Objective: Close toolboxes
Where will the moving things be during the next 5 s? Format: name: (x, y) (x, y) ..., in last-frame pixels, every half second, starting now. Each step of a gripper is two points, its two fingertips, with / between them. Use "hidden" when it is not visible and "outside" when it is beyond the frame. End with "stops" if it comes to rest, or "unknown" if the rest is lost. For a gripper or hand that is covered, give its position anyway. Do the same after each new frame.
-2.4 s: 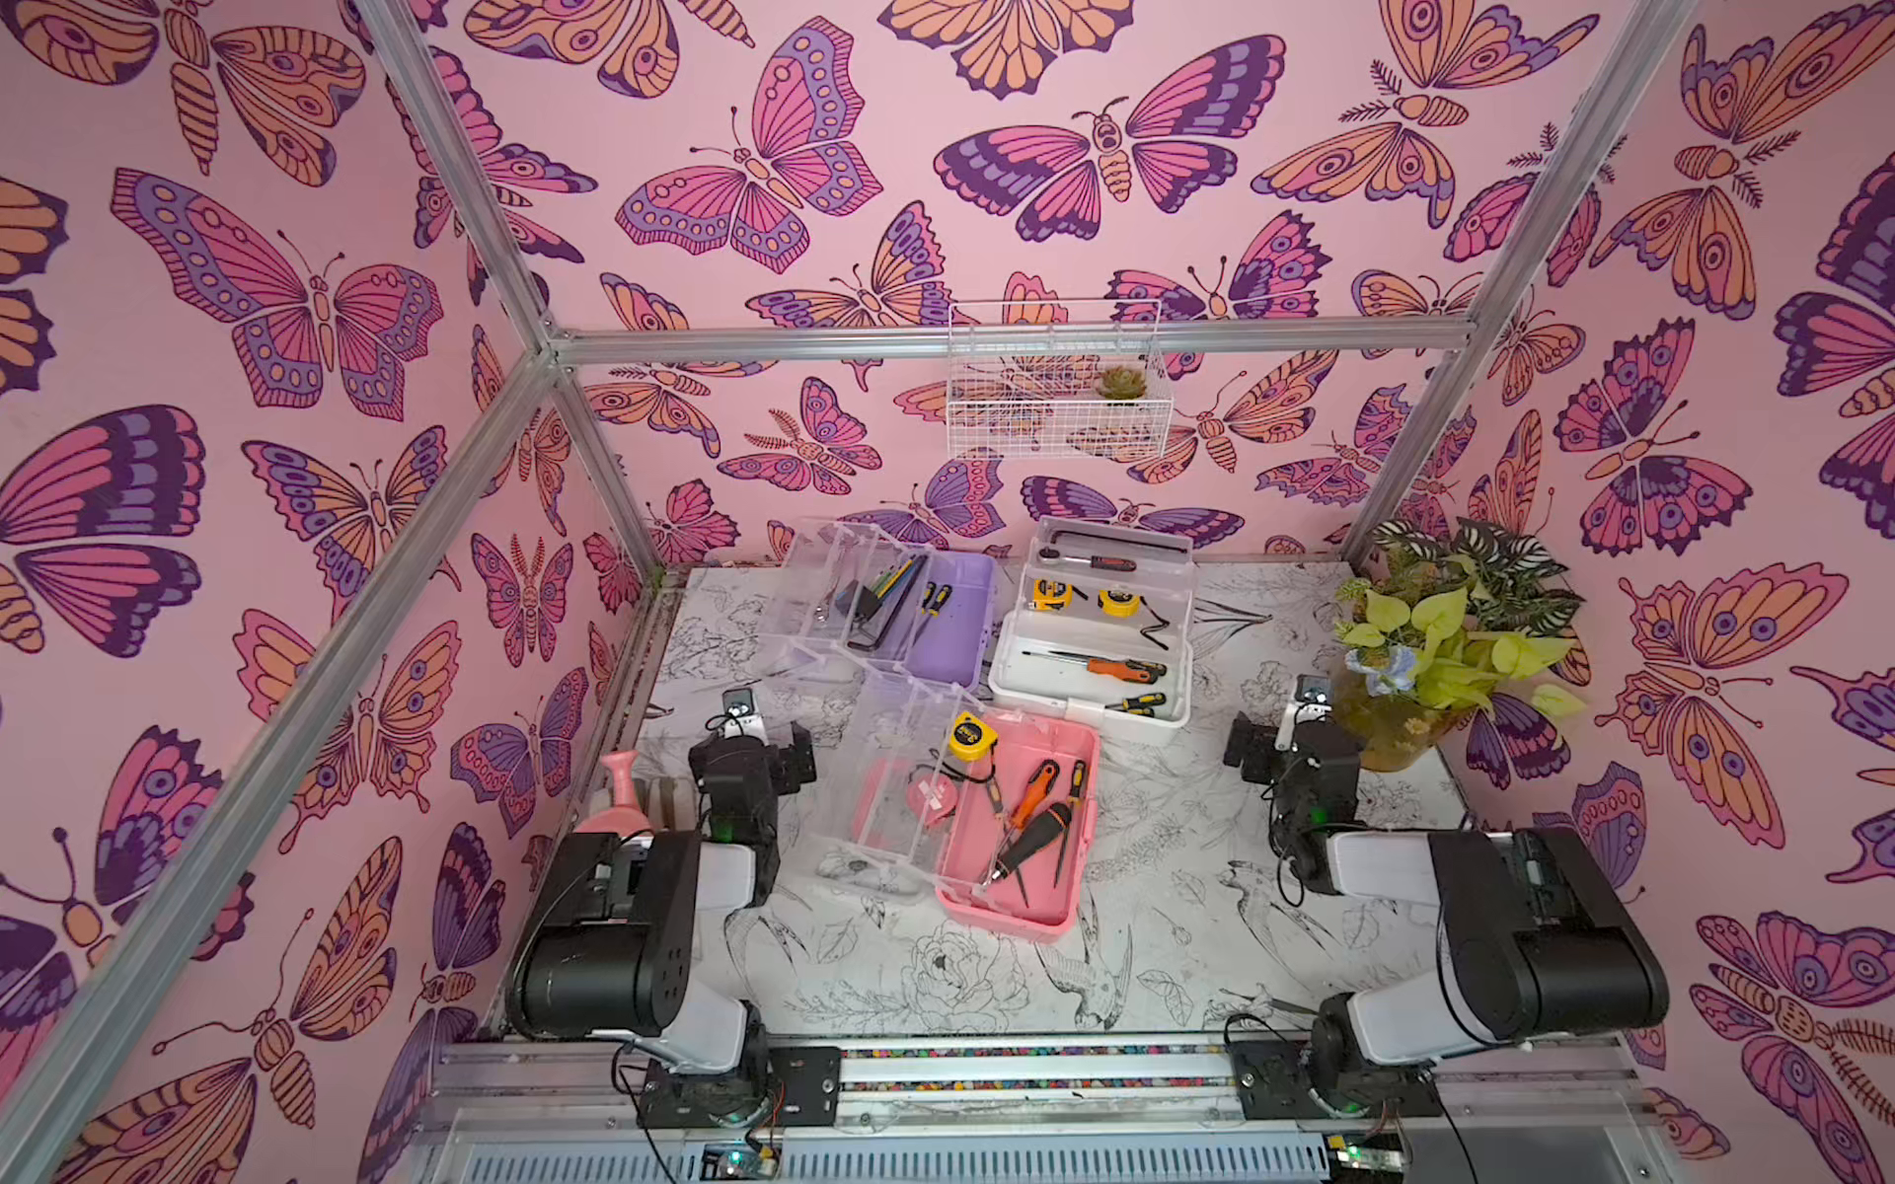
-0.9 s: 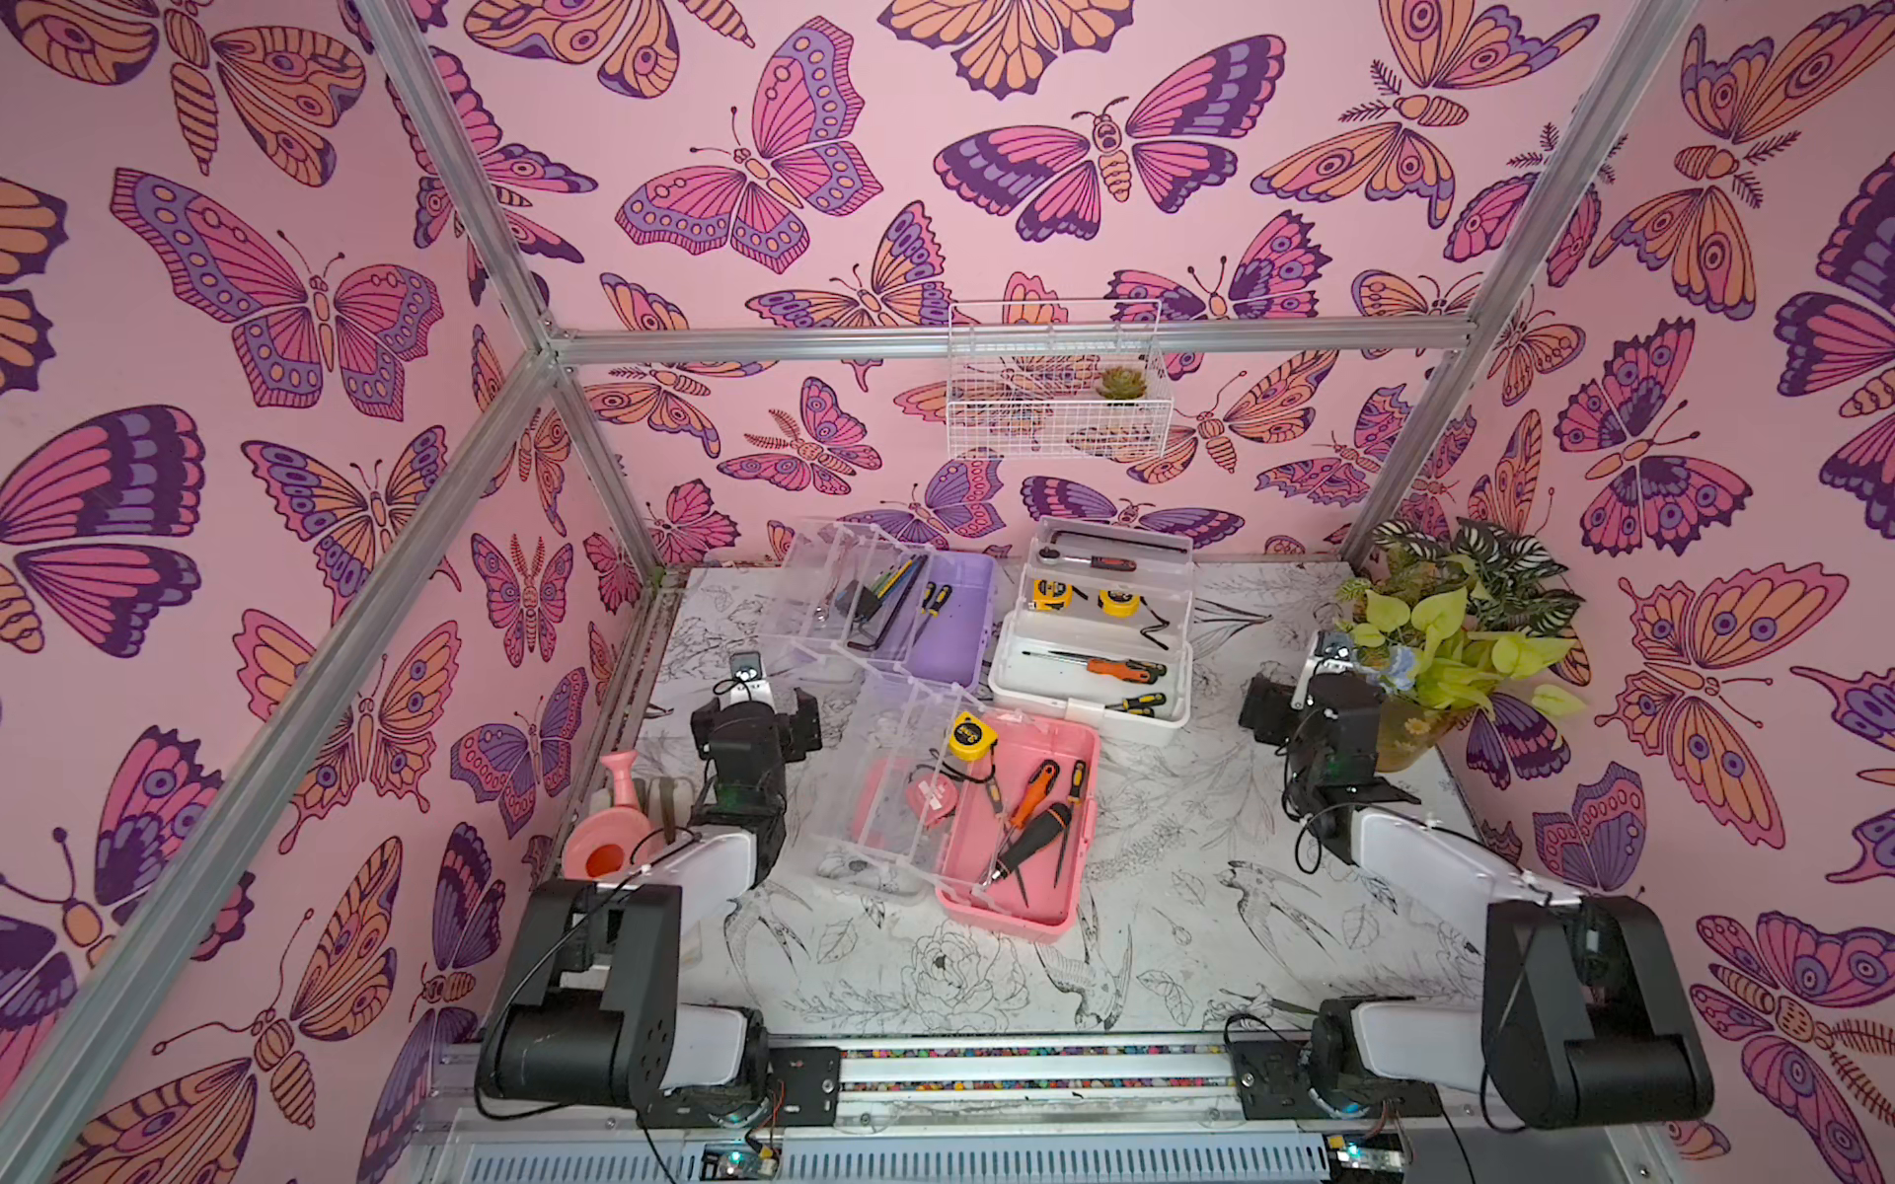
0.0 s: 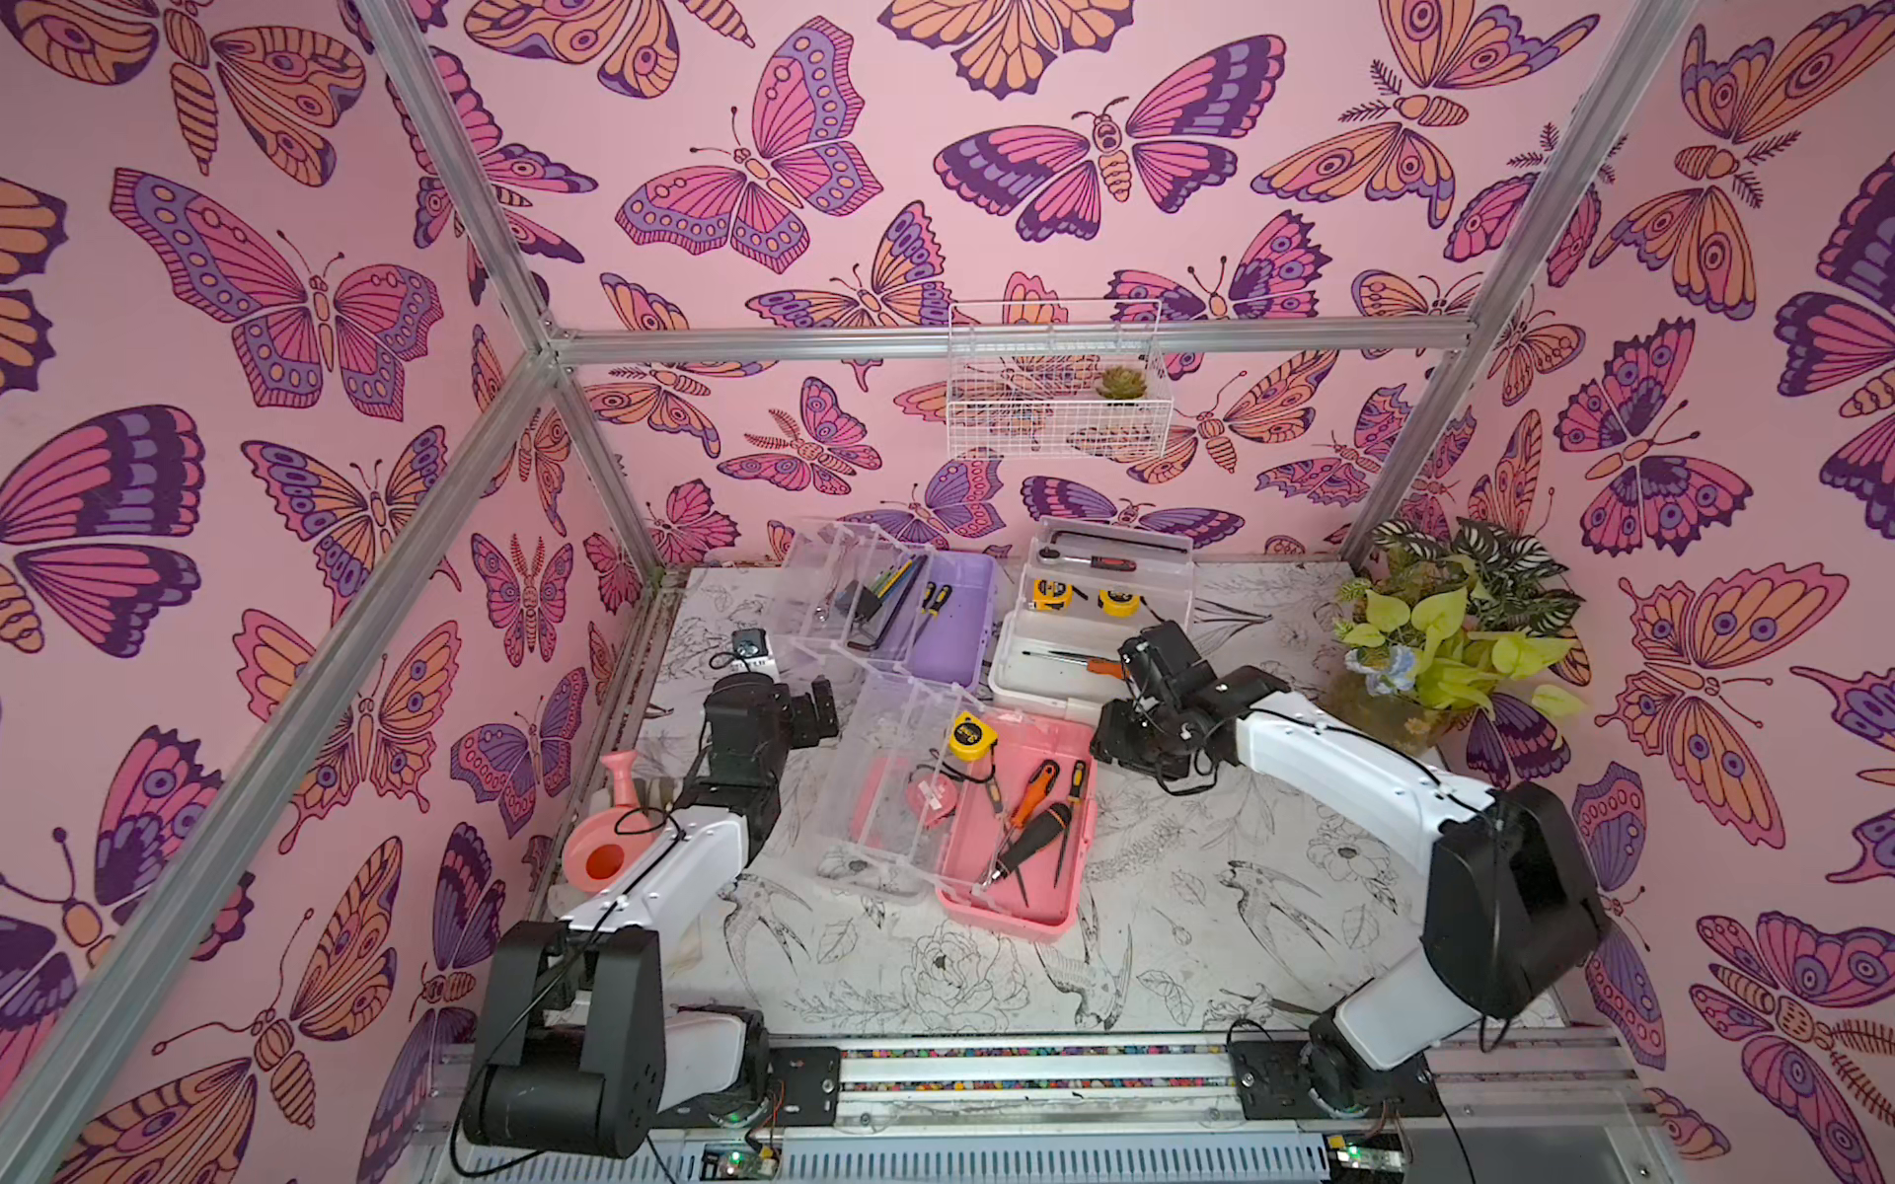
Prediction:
pink toolbox with clear lid: (962, 802) (962, 802) (978, 809) (1042, 826) (1042, 826) (1041, 825) (1037, 824) (1034, 823) (1016, 814) (992, 790) (977, 781)
robot's left gripper: (745, 689)/(820, 679) (736, 689)/(812, 678) (733, 695)/(807, 679) (761, 724)/(817, 696) (810, 826)/(844, 791) (861, 862)/(886, 836) (880, 856)/(891, 847) (876, 848)/(882, 846) (844, 840)/(850, 839) (831, 802)/(838, 802) (845, 784)/(852, 785)
robot's right gripper: (1091, 747)/(1128, 759) (1079, 748)/(1097, 757) (1114, 776)/(1120, 779) (1182, 801)/(1189, 805) (1182, 797)/(1188, 801) (1181, 795)/(1187, 800) (1181, 795)/(1186, 799) (1174, 793)/(1180, 797) (1135, 780)/(1141, 784) (1102, 760)/(1107, 764) (1075, 743)/(1080, 747)

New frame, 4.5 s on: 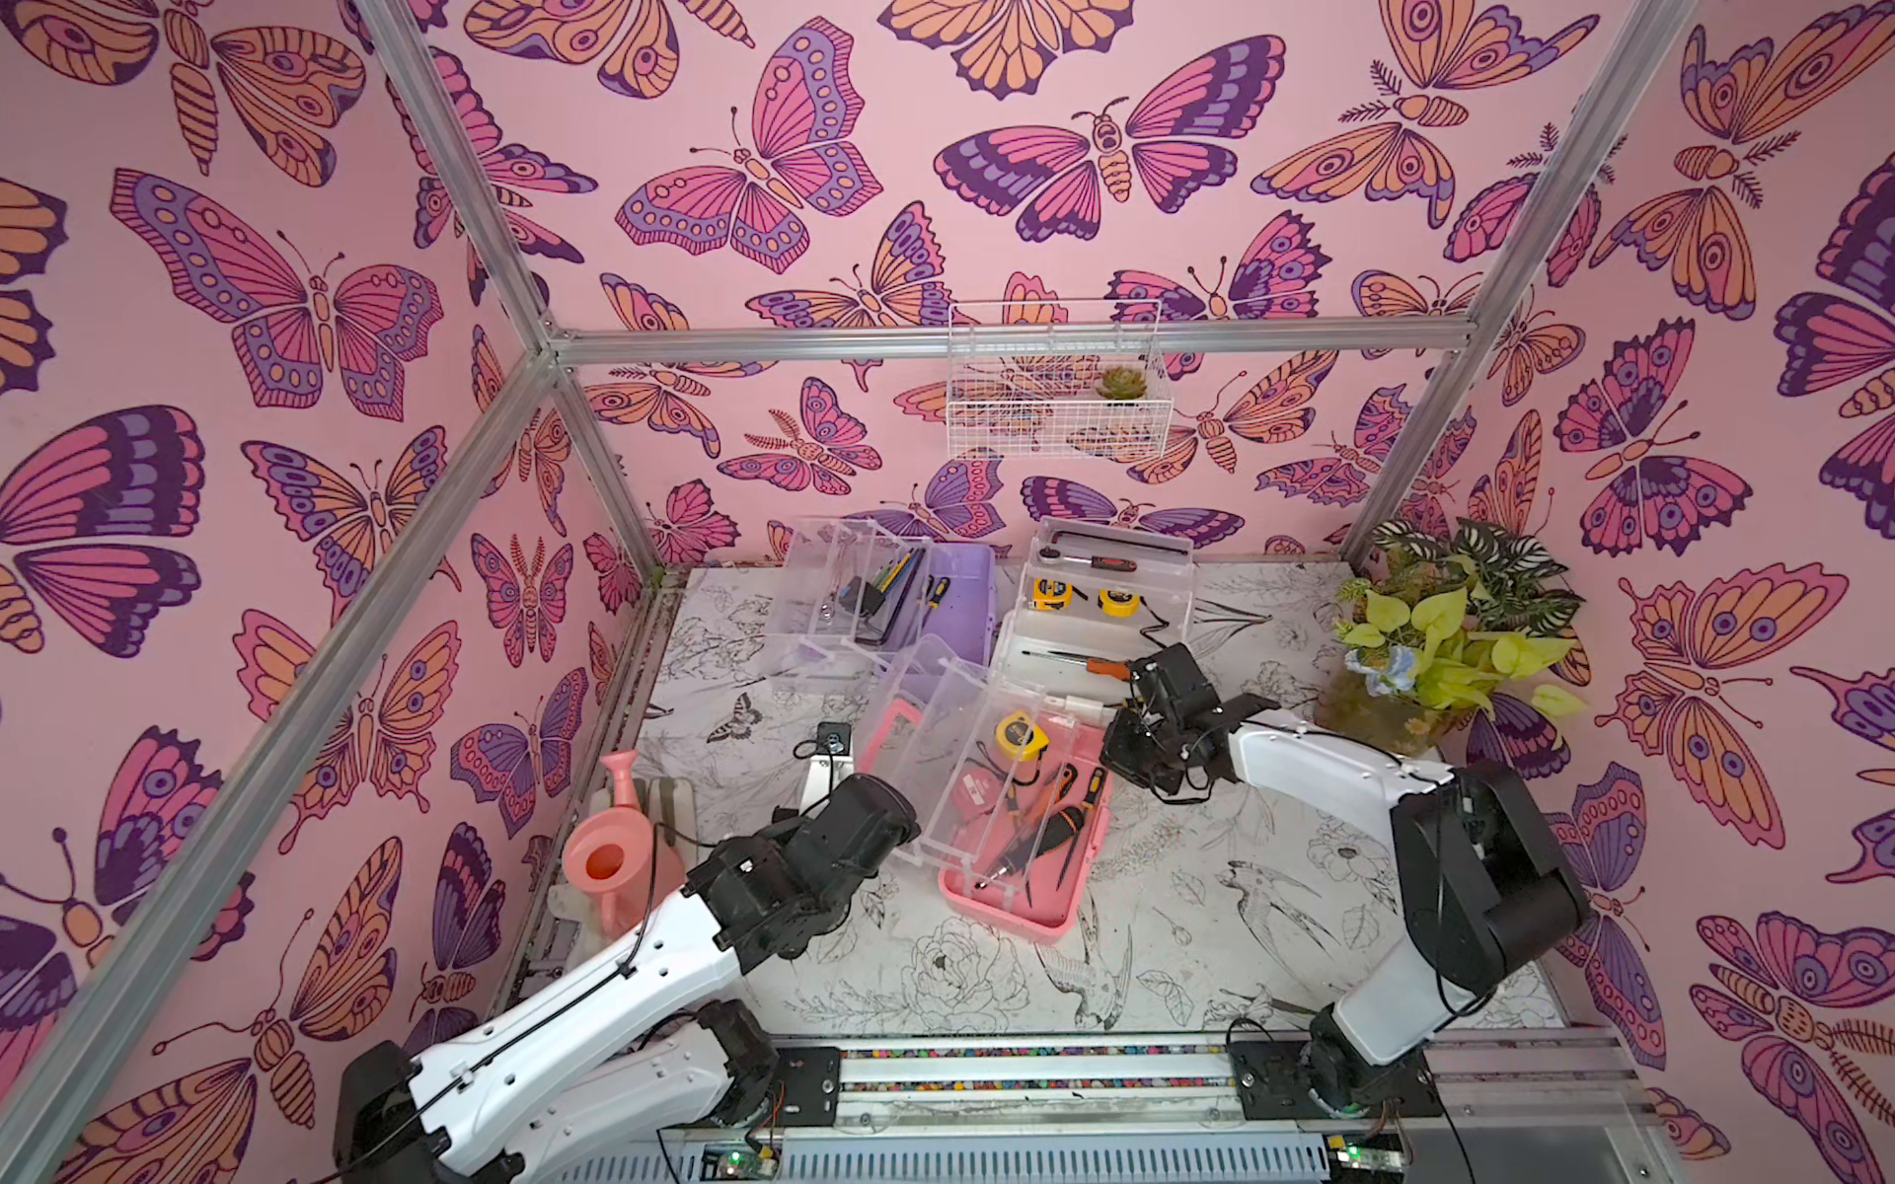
pink toolbox with clear lid: (992, 790) (977, 781) (957, 772) (942, 765) (920, 773) (913, 778) stops
robot's left gripper: (831, 802)/(838, 802) (845, 784)/(852, 785) (863, 785)/(871, 786) (892, 783)/(901, 785) (924, 791)/(1007, 823) (922, 764)/(1005, 783) (868, 726)/(947, 723) (829, 723)/(897, 699) (845, 728)/(907, 702) stops
robot's right gripper: (1102, 760)/(1107, 764) (1075, 743)/(1080, 747) (1044, 727)/(1049, 730) (1019, 715)/(1024, 720) (996, 730)/(1007, 741) (1016, 728)/(1030, 738) (1011, 775)/(1059, 776) (995, 834)/(1022, 792) (968, 808)/(987, 753) stops

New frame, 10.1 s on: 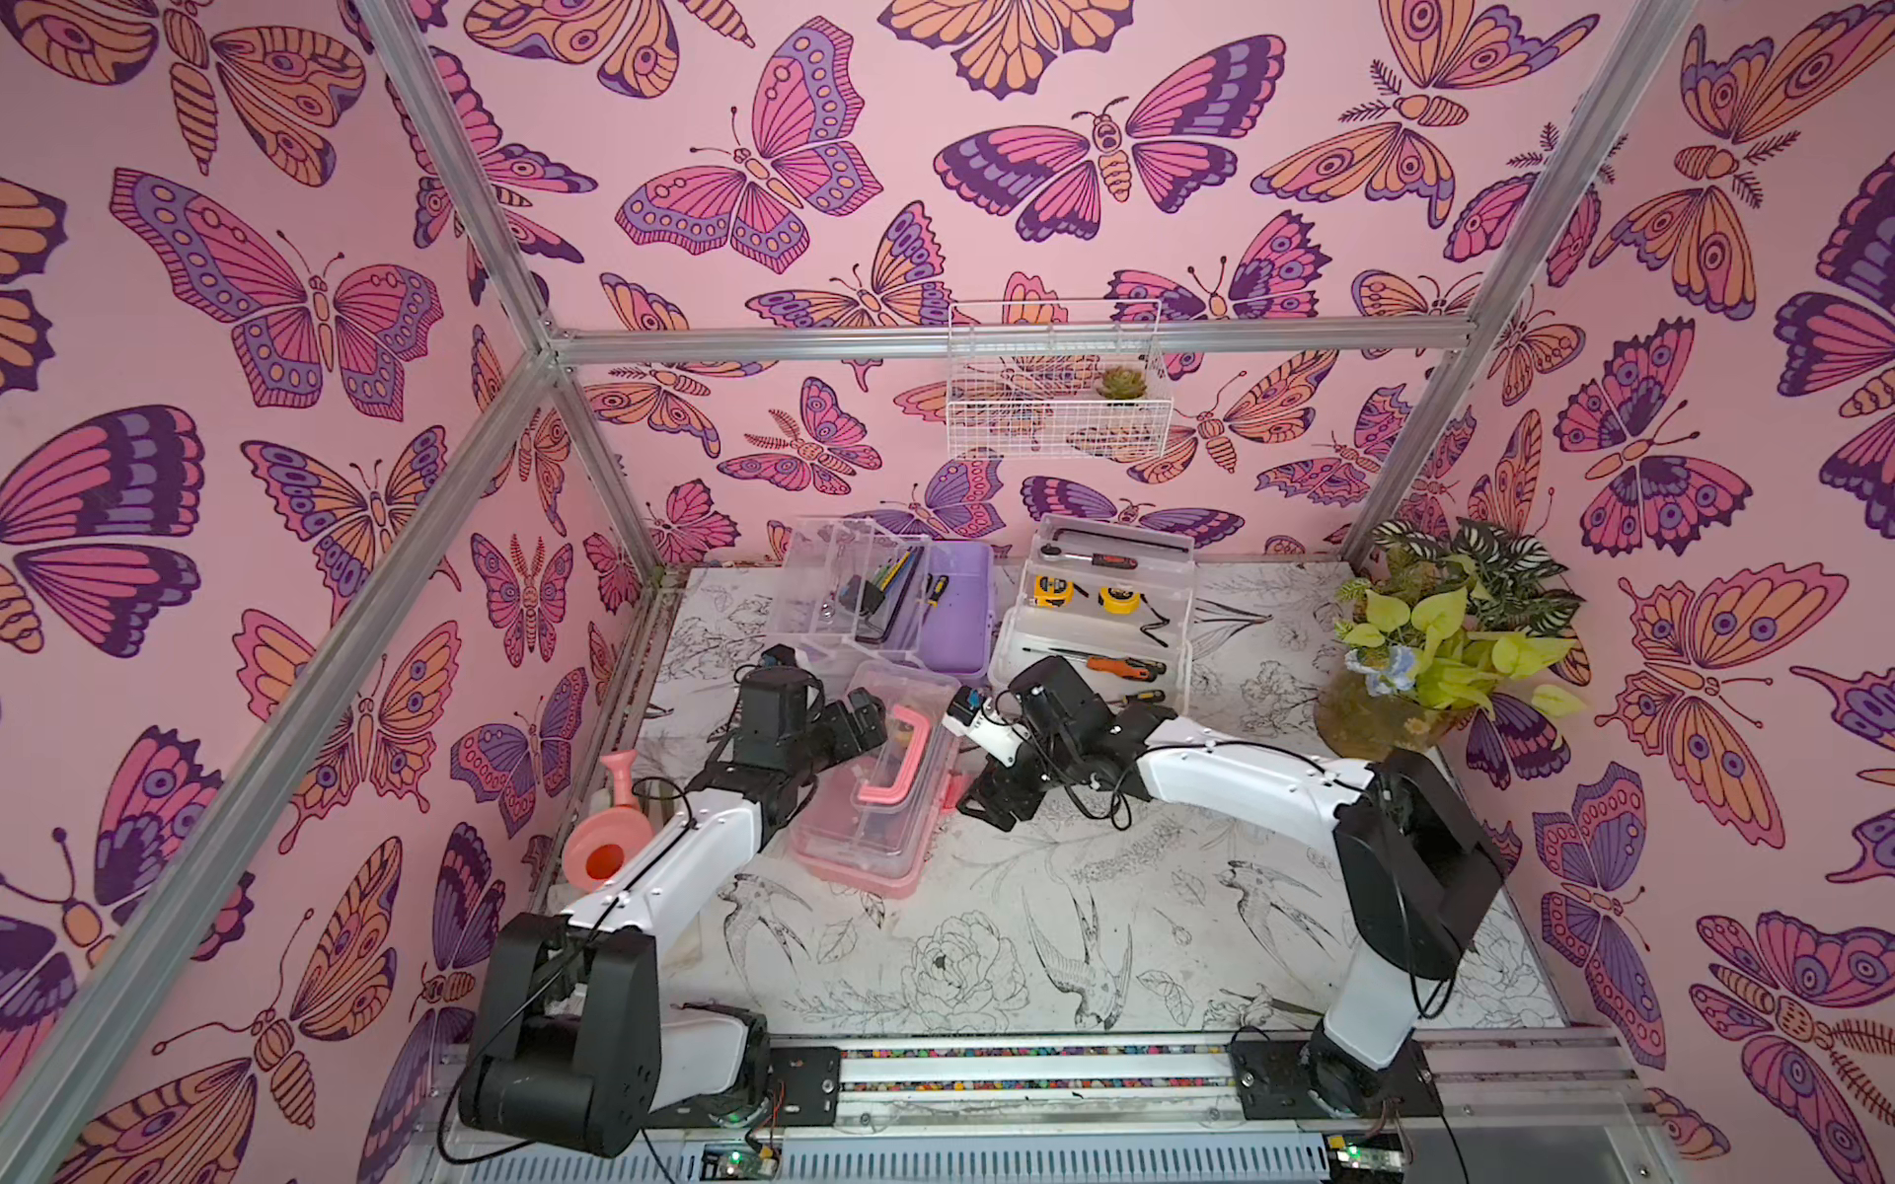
robot's right gripper: (960, 807)/(988, 763) (987, 791)/(1017, 782) (959, 787)/(987, 783) (952, 791)/(980, 787) (950, 805)/(975, 802) (959, 825)/(987, 799) (945, 811)/(965, 767) (937, 812)/(952, 771) (946, 812)/(957, 781) (965, 823)/(975, 791) (961, 805)/(971, 774)

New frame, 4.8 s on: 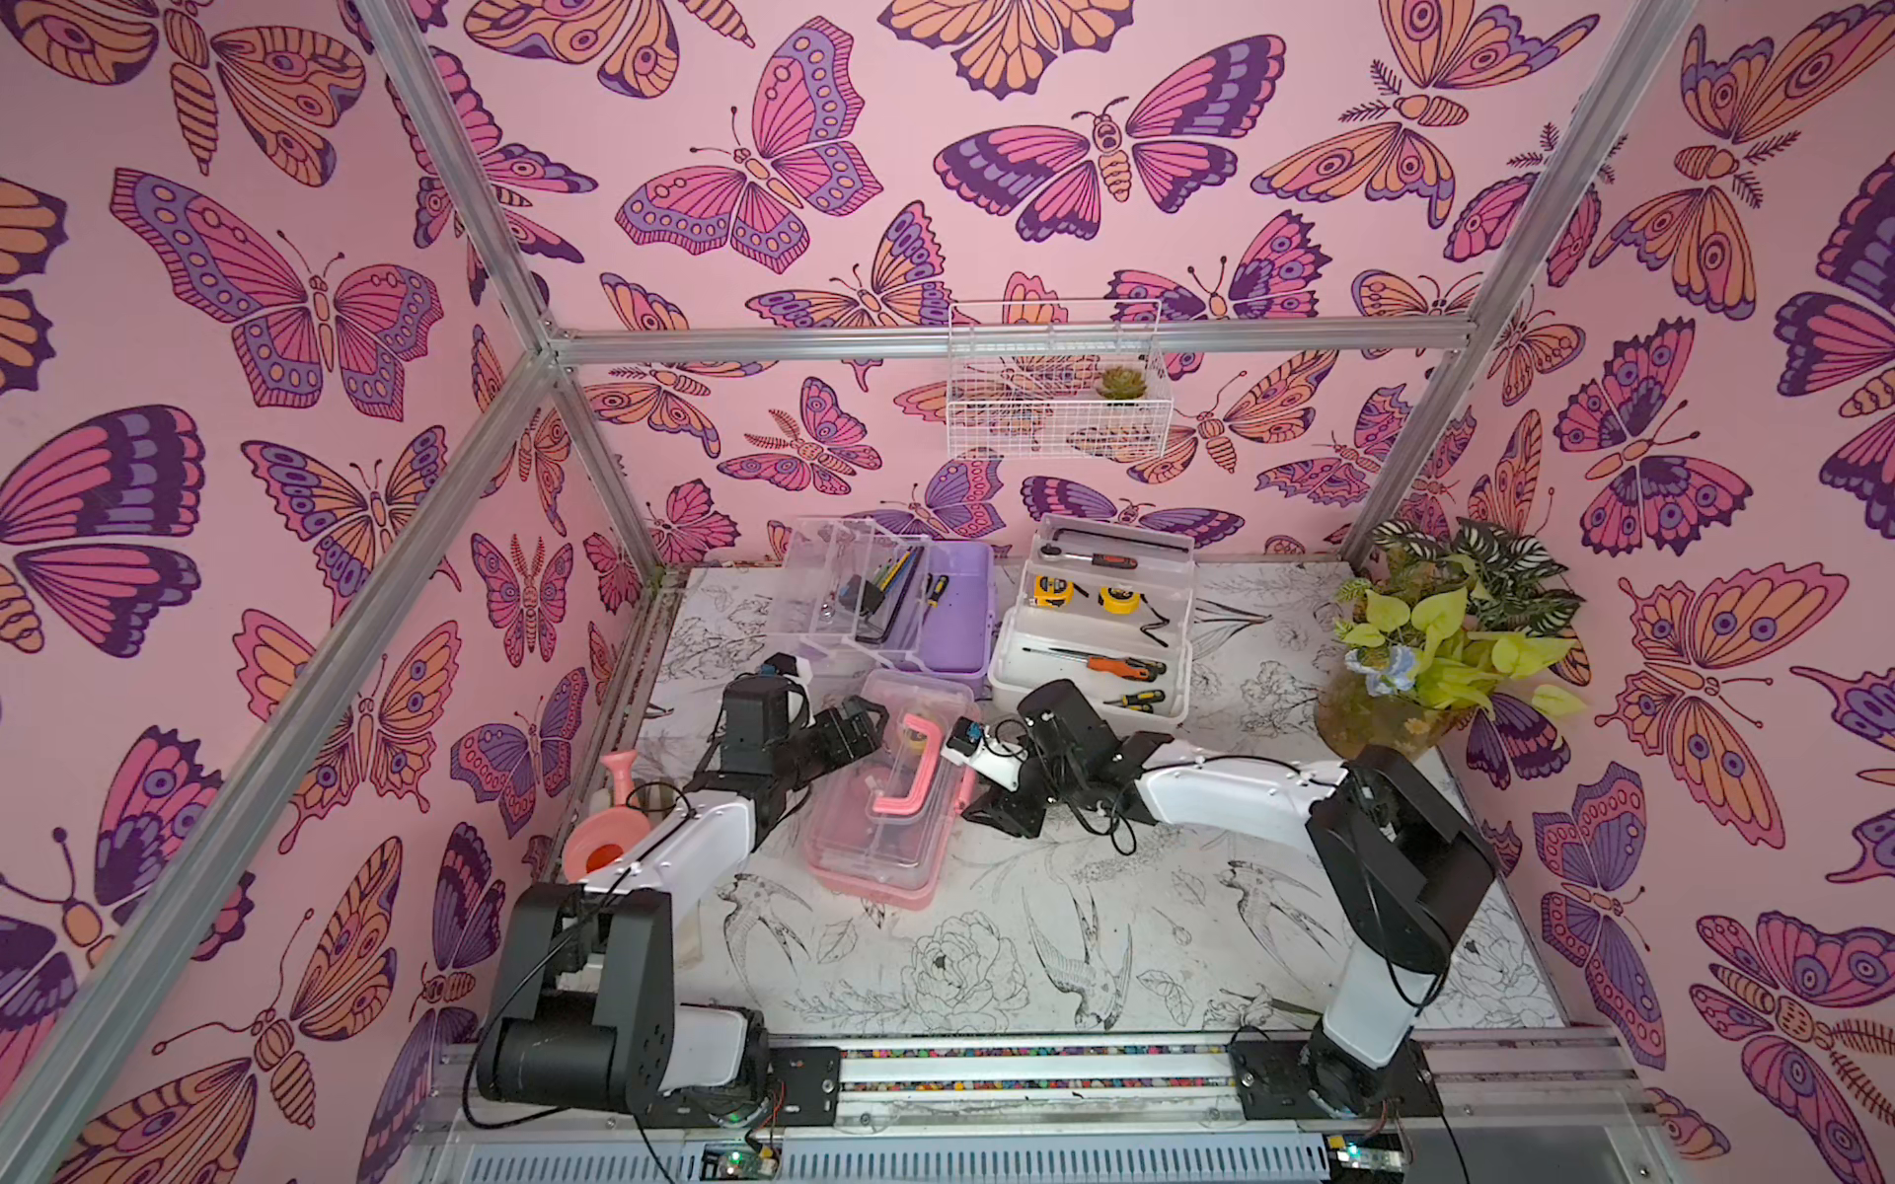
pink toolbox with clear lid: (891, 790) (894, 787) (894, 787) (894, 787) (894, 787) (894, 787) (894, 787) (882, 776) (881, 781) (872, 784) (836, 784)
robot's left gripper: (836, 738)/(886, 713) (845, 736)/(894, 714) (847, 736)/(895, 714) (846, 736)/(895, 714) (840, 741)/(891, 715) (843, 749)/(891, 721) (843, 755)/(891, 729) (839, 739)/(885, 715) (828, 758)/(885, 728) (772, 722)/(836, 687) (772, 728)/(836, 693)
robot's right gripper: (964, 815)/(975, 784) (961, 806)/(970, 774) (963, 817)/(972, 785) (959, 825)/(973, 781) (989, 837)/(1015, 795) (970, 789)/(1002, 788) (954, 782)/(974, 789) (940, 772)/(952, 778) (946, 786)/(971, 786) (910, 787)/(942, 779) (837, 765)/(864, 756)

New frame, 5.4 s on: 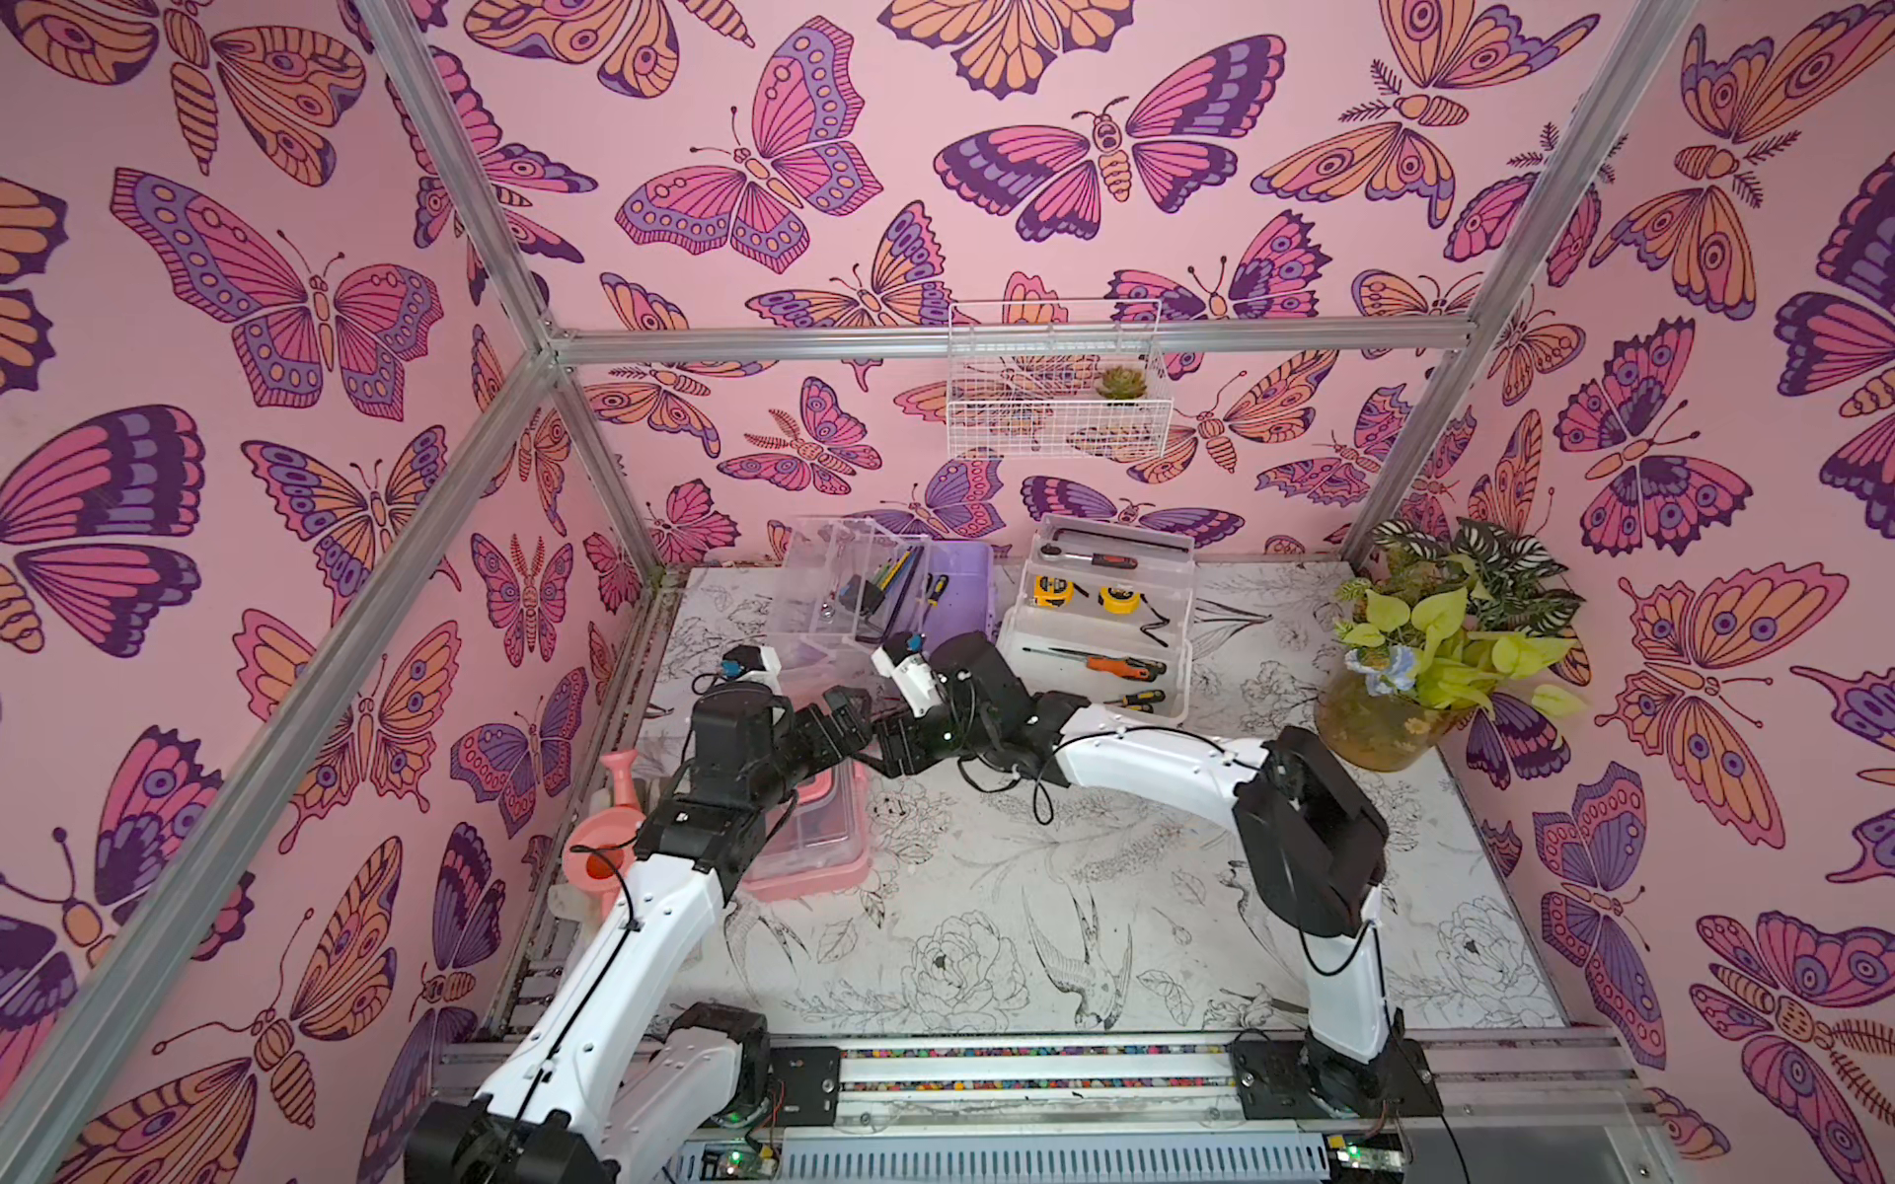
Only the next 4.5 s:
white toolbox with clear lid: (1095, 622) (1097, 622) (1099, 622) (1099, 625) (1100, 693) (1100, 747) (1099, 761) (1097, 762) (1087, 768) (1069, 776)
robot's left gripper: (805, 726)/(866, 695) (885, 727)/(946, 706) (875, 725)/(935, 701) (862, 731)/(921, 705) (863, 731)/(921, 705) (871, 736)/(928, 711) (915, 768)/(973, 751) (948, 833)/(1010, 827) (900, 830)/(965, 823) (886, 814)/(954, 807)
robot's right gripper: (849, 748)/(882, 733) (990, 686)/(1028, 671) (991, 686)/(1024, 659) (985, 708)/(1007, 688) (1000, 793)/(1021, 773) (969, 872)/(996, 846) (1104, 675)/(1144, 668) (1247, 654)/(1289, 668) (1205, 682)/(1233, 694) (1186, 691)/(1208, 700)

